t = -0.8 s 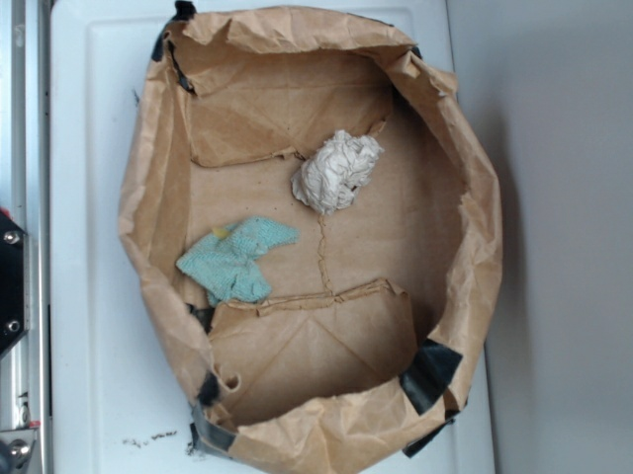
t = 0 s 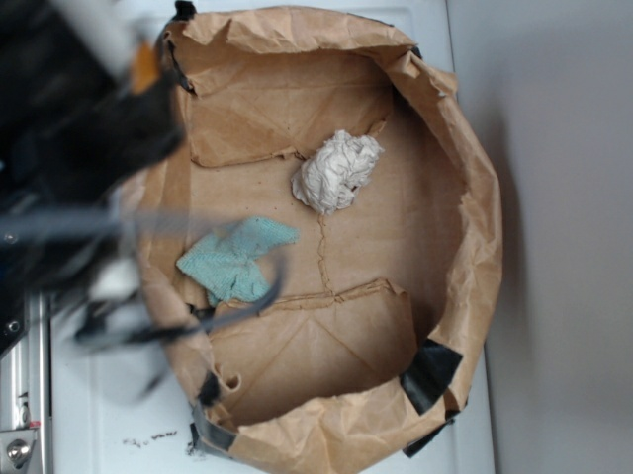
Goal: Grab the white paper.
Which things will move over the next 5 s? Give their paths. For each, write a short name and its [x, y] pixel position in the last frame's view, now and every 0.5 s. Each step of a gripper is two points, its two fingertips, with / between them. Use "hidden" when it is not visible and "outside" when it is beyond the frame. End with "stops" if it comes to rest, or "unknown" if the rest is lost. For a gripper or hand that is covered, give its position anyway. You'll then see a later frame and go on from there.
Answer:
crumpled white paper: [336, 172] [336, 172] [336, 172] hidden hidden hidden hidden hidden [342, 172] [348, 172] [372, 176]
robot's right gripper: [163, 75]/[179, 213] [171, 61]/[189, 197] [277, 106]/[294, 214] [300, 143]/[316, 230] [275, 157]/[309, 234] [284, 186]/[313, 232] [293, 193]/[318, 235] [275, 165]/[319, 242] [262, 137]/[307, 221] [294, 126]/[340, 202] [313, 157]/[354, 229]

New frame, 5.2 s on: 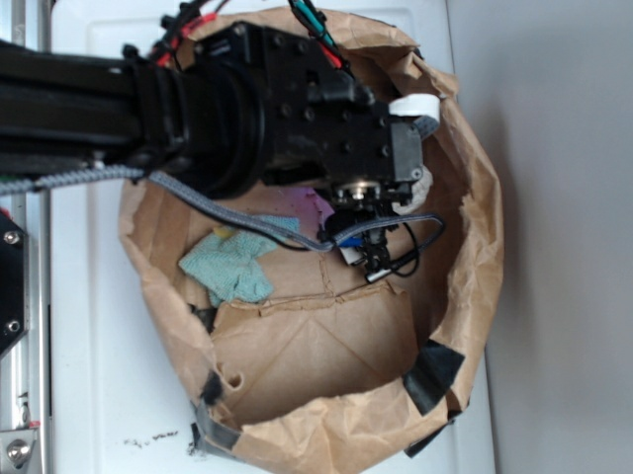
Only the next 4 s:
crumpled white paper: [390, 181] [393, 185] [393, 185] [393, 185] [393, 185] [393, 185] [398, 189] [398, 191] [376, 178]
robot's right gripper: [322, 163]/[362, 234] [330, 178]/[358, 227] [314, 190]/[327, 212] [291, 165]/[304, 187] [308, 140]/[341, 191] [355, 170]/[398, 243] [378, 188]/[410, 245] [376, 193]/[403, 243] [325, 177]/[354, 232]

